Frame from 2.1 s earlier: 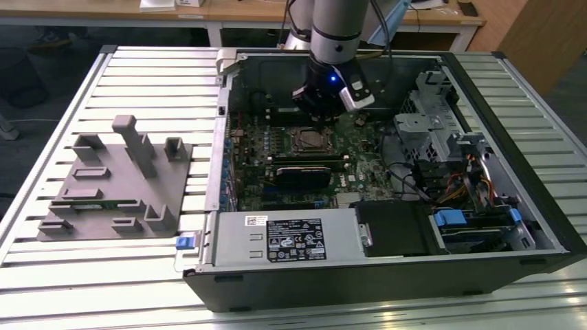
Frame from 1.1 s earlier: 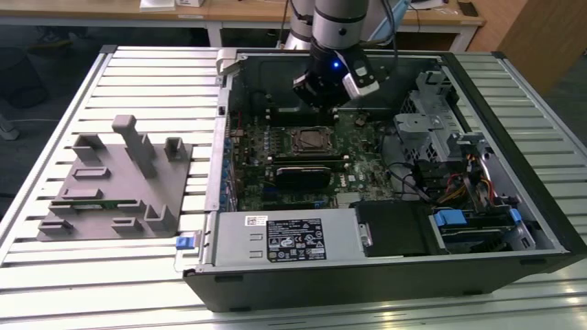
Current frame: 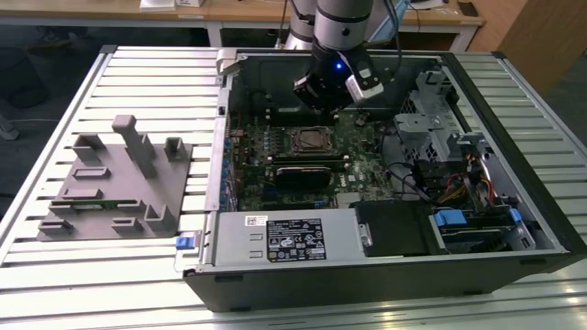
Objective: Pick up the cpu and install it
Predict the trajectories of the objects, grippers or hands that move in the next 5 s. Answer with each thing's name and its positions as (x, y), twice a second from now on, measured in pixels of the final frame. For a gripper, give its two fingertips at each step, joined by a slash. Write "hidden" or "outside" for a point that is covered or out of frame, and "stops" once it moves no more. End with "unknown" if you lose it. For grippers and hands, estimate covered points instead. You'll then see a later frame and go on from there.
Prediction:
gripper: (323, 124)/(322, 124) (323, 129)/(323, 129) (324, 134)/(324, 134) (325, 139)/(324, 139) (319, 142)/(319, 142) (316, 145)/(316, 145) (312, 147)/(312, 147) (310, 148)/(310, 148) (309, 150)/(309, 150) (308, 150)/(308, 150) (304, 152)/(304, 152)

